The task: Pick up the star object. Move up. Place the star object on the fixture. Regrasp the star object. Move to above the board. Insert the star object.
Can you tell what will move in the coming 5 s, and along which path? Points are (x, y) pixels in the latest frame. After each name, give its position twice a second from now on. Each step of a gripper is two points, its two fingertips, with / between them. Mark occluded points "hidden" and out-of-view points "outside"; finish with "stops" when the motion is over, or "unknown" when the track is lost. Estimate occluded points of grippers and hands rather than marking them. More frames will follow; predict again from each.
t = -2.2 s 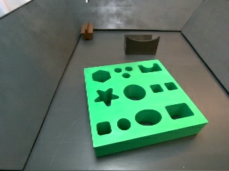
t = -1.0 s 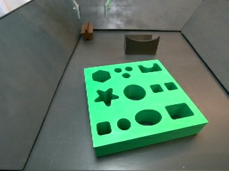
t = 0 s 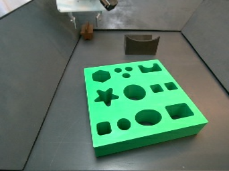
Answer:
brown star peg: (87, 31) (88, 31) (88, 31) (90, 31) (93, 31) (94, 30) (94, 31) (93, 23) (93, 14) hidden hidden
gripper: (97, 27)/(78, 28) (102, 29)/(85, 31) (100, 30)/(83, 31) (99, 32)/(82, 33) (99, 36)/(91, 36) (99, 35)/(91, 35) (98, 34)/(90, 35) (98, 27)/(90, 27) (99, 19)/(90, 20) (98, 10)/(89, 11) outside

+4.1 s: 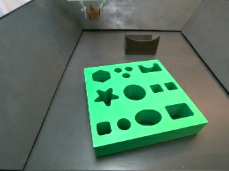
brown star peg: (93, 13) hidden hidden hidden hidden hidden (124, 0) (132, 3) (139, 5) (142, 14) (141, 28)
gripper: (98, 17)/(90, 18) (98, 8)/(89, 8) outside outside outside outside (131, 2)/(120, 3) (139, 4)/(128, 5) (148, 4)/(137, 5) (150, 16)/(139, 16) (148, 32)/(138, 32)

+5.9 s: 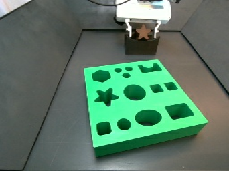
gripper: (154, 39)/(133, 38) (158, 24)/(135, 23) (162, 9)/(137, 8) (165, 2)/outside (164, 2)/outside (163, 1)/outside outside outside outside (155, 14)/(131, 12) (152, 29)/(130, 28)

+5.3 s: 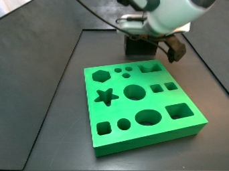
brown star peg: (141, 36) (141, 35) (143, 15) hidden hidden hidden hidden hidden hidden (111, 15) (113, 28)
gripper: (151, 36)/(130, 36) (146, 36)/(136, 36) (148, 18)/(138, 19) (151, 0)/(140, 1) outside outside outside outside outside outside (124, 24)/(101, 22)

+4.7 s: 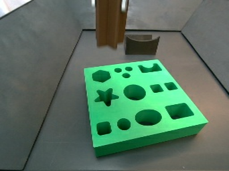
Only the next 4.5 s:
brown star peg: (111, 15) (113, 36) (105, 53) (103, 69) (105, 77) (106, 78) (107, 79) (107, 80) (107, 81) (106, 82)
gripper: (123, 9)/(100, 7) (124, 36)/(102, 33) (112, 56)/(94, 49) (110, 74)/(93, 67) (110, 82)/(94, 74) (115, 84)/(99, 76) (114, 84)/(99, 76) (115, 84)/(99, 78) (114, 87)/(97, 81) (114, 89)/(97, 84)

